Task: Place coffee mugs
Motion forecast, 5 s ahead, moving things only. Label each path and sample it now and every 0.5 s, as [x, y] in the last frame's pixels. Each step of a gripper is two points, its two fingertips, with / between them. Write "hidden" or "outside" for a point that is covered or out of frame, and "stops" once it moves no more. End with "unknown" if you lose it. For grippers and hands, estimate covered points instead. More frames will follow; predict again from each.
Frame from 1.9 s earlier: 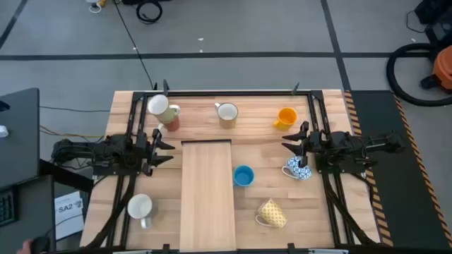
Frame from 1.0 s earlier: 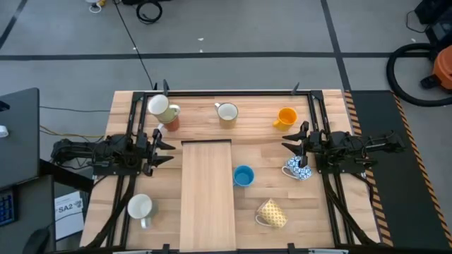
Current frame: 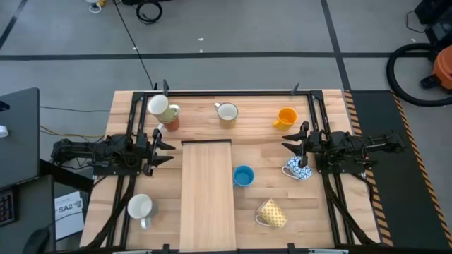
robot's left gripper: [175, 149]/[174, 157] [176, 149]/[174, 157] [176, 149]/[174, 157] [176, 142]/[175, 153] [176, 139]/[175, 151] [169, 129]/[168, 141] [163, 115]/[169, 124] [155, 104]/[166, 113] [158, 102]/[169, 109] [162, 107]/[172, 113] [165, 109]/[169, 112]

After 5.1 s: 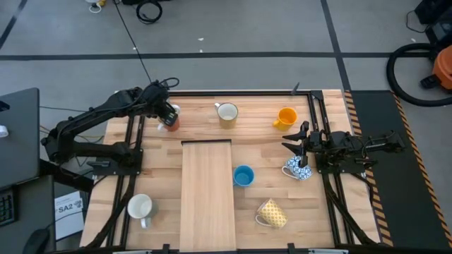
light green mug: [162, 109] [162, 109] [163, 108] [165, 101] [174, 96] [190, 115] [207, 134] [217, 146] stops
robot's left gripper: [165, 109]/[169, 111] [167, 110]/[168, 111] [167, 110]/[167, 110] [167, 99]/[168, 100] [175, 96]/[175, 97] [199, 124]/[199, 125] [214, 142]/[214, 143] [218, 151]/[218, 152] [218, 152]/[219, 152] stops

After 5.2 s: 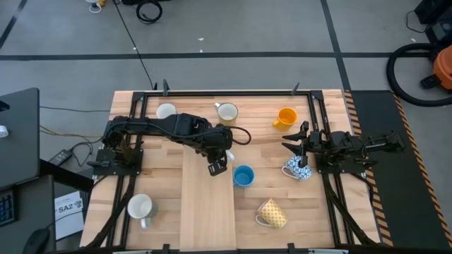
robot's left gripper: [220, 152]/[221, 155] [219, 149]/[222, 157] [219, 149]/[222, 158] [217, 145]/[220, 154] [184, 123]/[188, 132] [162, 107]/[168, 114] [170, 108]/[176, 114] [171, 113]/[177, 118] [169, 117]/[175, 122] [169, 118]/[173, 122] [171, 120]/[171, 121]

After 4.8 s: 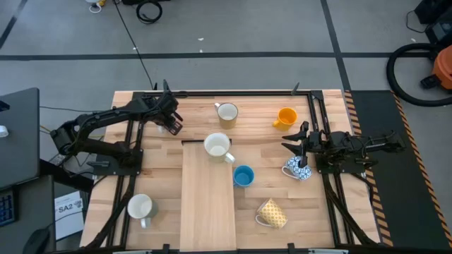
red mug with white handle: [168, 118] [167, 118] [168, 117] [169, 117] [175, 137] [184, 158] hidden hidden hidden hidden hidden
robot's left gripper: [170, 120]/[172, 121] [170, 119]/[170, 120] [171, 119]/[172, 119] [173, 119]/[174, 120] [176, 145]/[177, 146] [185, 169]/[185, 170] [189, 166]/[189, 167] [191, 158]/[191, 159] stops

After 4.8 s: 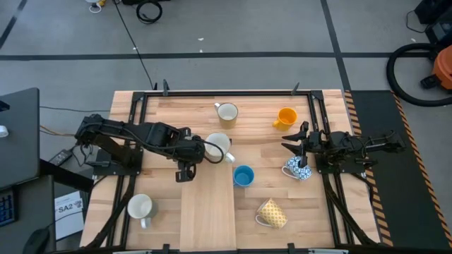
robot's left gripper: [193, 157]/[193, 160] [193, 155]/[194, 162] [193, 154]/[194, 163] [193, 153]/[194, 162] [188, 151]/[189, 160] [156, 147]/[159, 156] [140, 168]/[145, 175] [134, 190]/[140, 195] [131, 192]/[138, 198] [133, 193]/[140, 198] [137, 196]/[137, 196]

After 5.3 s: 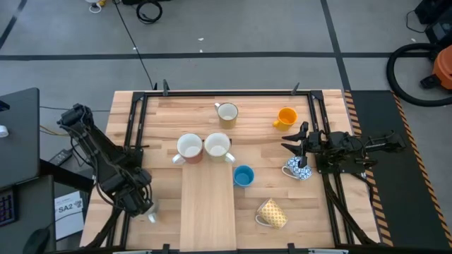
teal mug with white handle: [145, 206] [154, 211] [165, 210] [180, 192] [186, 193] [186, 191] [186, 184] [186, 182] [188, 183] stops
robot's left gripper: [137, 197]/[138, 198] [145, 206]/[145, 207] [165, 191]/[165, 192] [181, 175]/[181, 176] [187, 178]/[187, 178] [186, 175]/[186, 176] [184, 168]/[183, 169] [186, 167]/[186, 168] [189, 168]/[188, 169] [191, 167]/[190, 171] [192, 165]/[191, 172]

